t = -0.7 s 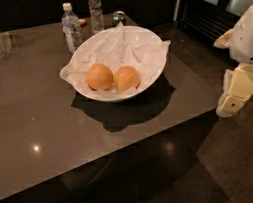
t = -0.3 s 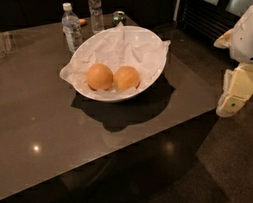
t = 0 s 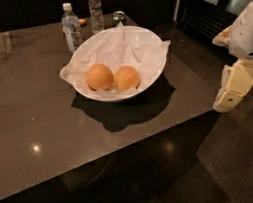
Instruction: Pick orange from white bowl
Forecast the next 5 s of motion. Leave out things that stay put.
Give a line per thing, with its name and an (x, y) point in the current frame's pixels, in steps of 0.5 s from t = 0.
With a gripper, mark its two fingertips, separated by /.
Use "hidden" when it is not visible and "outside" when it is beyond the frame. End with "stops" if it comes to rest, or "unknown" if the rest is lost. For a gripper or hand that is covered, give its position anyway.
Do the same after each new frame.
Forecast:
robot gripper with cream fingers: (219, 109)/(214, 42) (189, 87)/(182, 31) (180, 76)/(173, 23) (167, 78)/(161, 28) (147, 78)/(140, 33) (141, 72)/(137, 45) (137, 75)/(135, 49) (133, 79)/(131, 51) (127, 79)/(124, 53) (124, 82)/(121, 59) (124, 88)/(122, 65)

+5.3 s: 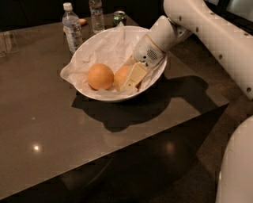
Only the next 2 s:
orange: (127, 79) (128, 80) (129, 79) (132, 73) (135, 61)
robot gripper with cream fingers: (124, 91)/(122, 69) (122, 93)/(123, 73) (124, 92)/(125, 72) (127, 87)/(127, 65) (130, 78)/(128, 53)

